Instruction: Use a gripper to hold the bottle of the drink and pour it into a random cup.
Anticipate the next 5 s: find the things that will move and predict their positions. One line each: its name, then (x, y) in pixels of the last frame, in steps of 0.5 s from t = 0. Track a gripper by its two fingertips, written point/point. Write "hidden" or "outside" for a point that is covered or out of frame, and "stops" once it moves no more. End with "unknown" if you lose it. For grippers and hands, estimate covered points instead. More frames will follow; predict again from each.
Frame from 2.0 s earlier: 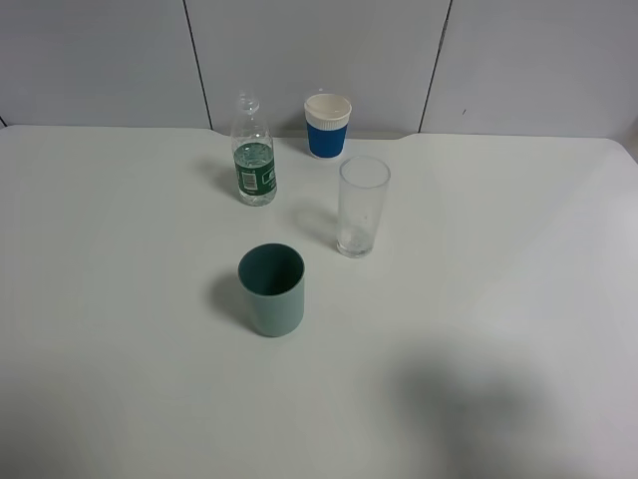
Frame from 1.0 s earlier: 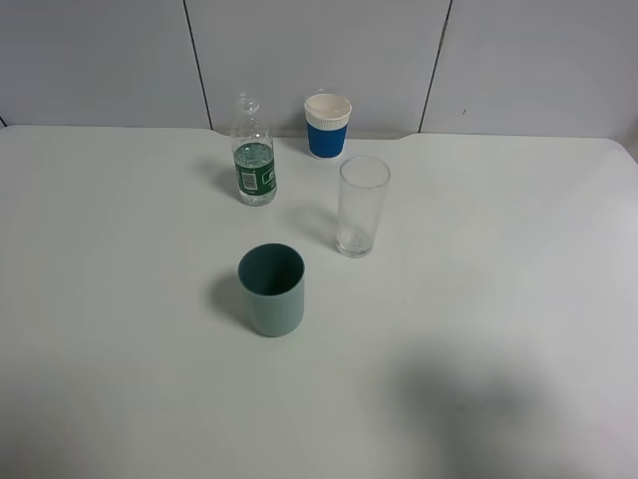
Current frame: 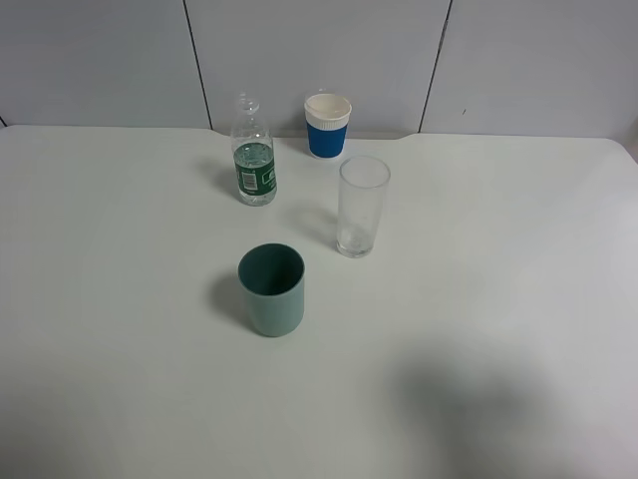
black robot gripper: outside outside outside outside outside (79, 215)/(8, 158) (125, 211)/(55, 158) (155, 202)/(94, 156) (197, 186)/(148, 148) (229, 181)/(184, 142) (260, 176)/(221, 137)

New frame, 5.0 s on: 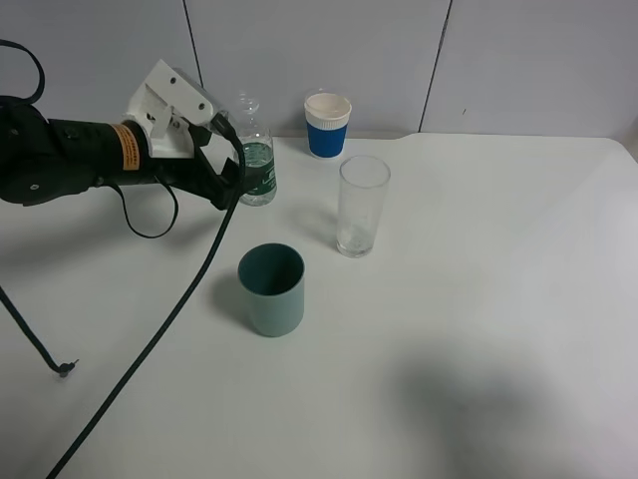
clear plastic bottle with green label: (253, 153) (253, 153) (253, 153) (253, 153) (253, 153) (259, 156) (257, 151) (243, 120) (232, 89) (237, 80) (246, 81)
black robot gripper: (262, 176)/(224, 137) (251, 169)/(214, 132) (268, 172)/(229, 137) (281, 176)/(241, 139) (293, 178)/(252, 142) (293, 163)/(266, 146) (291, 155)/(264, 138) (279, 126)/(250, 106) (271, 97)/(241, 75) (279, 89)/(248, 65) (277, 95)/(252, 66)

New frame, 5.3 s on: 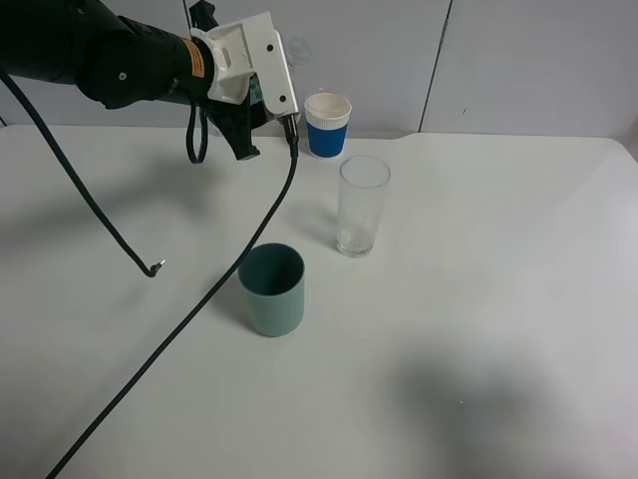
clear plastic bottle with green label: (251, 82) (260, 80) (266, 92) (267, 100) (264, 107) (261, 113) (262, 106) (261, 86) (258, 82) (271, 95) (282, 106)
teal plastic cup: (271, 289) (271, 289) (271, 289) (271, 289) (272, 289) (272, 289) (272, 289) (272, 289) (269, 291) (266, 300) (265, 307)
black robot gripper: (275, 98)/(254, 67) (279, 95)/(267, 60) (284, 106)/(279, 70) (285, 113)/(283, 78) (282, 121)/(280, 86) (278, 127)/(275, 92) (277, 120)/(273, 85) (276, 99)/(271, 62) (269, 92)/(268, 54) (282, 105)/(285, 68) (293, 117)/(298, 81)

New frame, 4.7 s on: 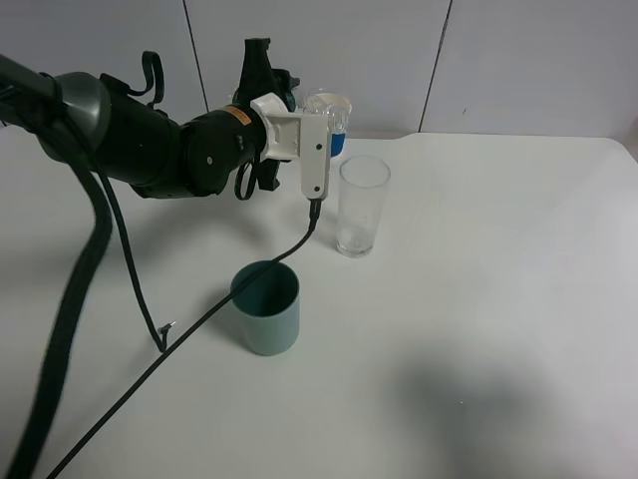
black robot gripper: (293, 117)/(298, 81) (293, 117)/(298, 81) (298, 118)/(305, 82) (300, 118)/(308, 83) (298, 120)/(309, 85) (298, 119)/(310, 85) (298, 118)/(311, 84) (297, 118)/(312, 85) (297, 117)/(314, 85) (296, 117)/(313, 85) (292, 118)/(308, 85)

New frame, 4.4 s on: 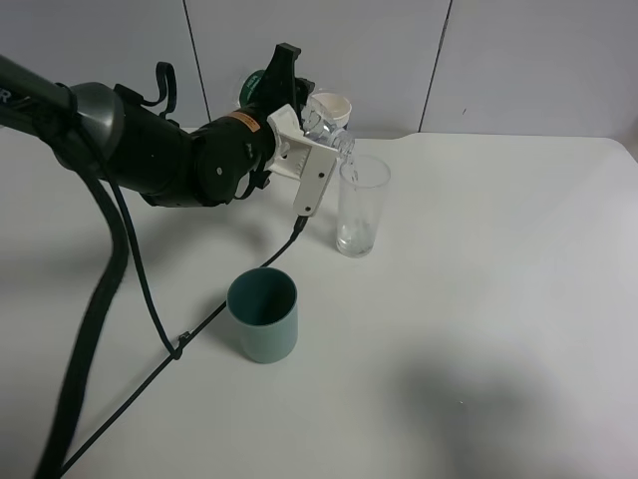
black robot gripper: (297, 117)/(314, 85) (293, 118)/(309, 85) (289, 118)/(304, 85) (287, 119)/(301, 85) (294, 119)/(308, 85) (293, 118)/(309, 85) (292, 117)/(310, 85) (292, 116)/(310, 84) (292, 113)/(310, 83) stops

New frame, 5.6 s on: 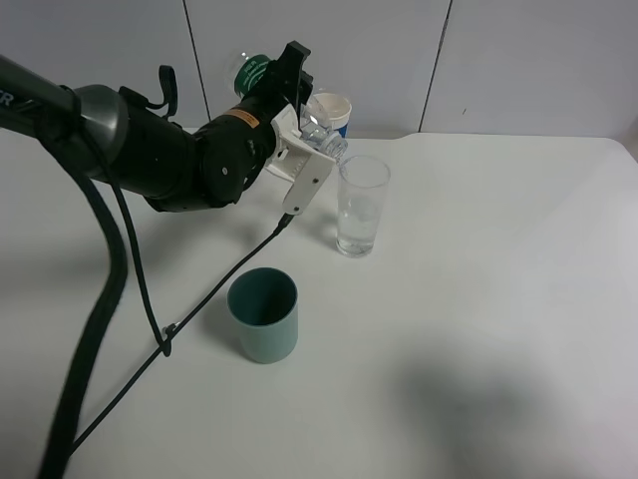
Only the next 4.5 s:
clear plastic bottle with green label: (285, 103) (284, 102) (287, 101) (288, 102) (276, 98) (239, 87) (213, 78) (231, 73) (233, 110) (229, 132)
teal plastic cup: (262, 314) (262, 314) (262, 314) (299, 339) (304, 342) stops
black robot gripper: (290, 107)/(313, 78) (290, 106)/(313, 77) (293, 105)/(313, 75) (305, 104)/(304, 66) (295, 104)/(278, 69) (267, 93)/(243, 66) (251, 80)/(222, 58) (271, 69)/(238, 50) (272, 121)/(244, 101) (265, 140)/(238, 121)

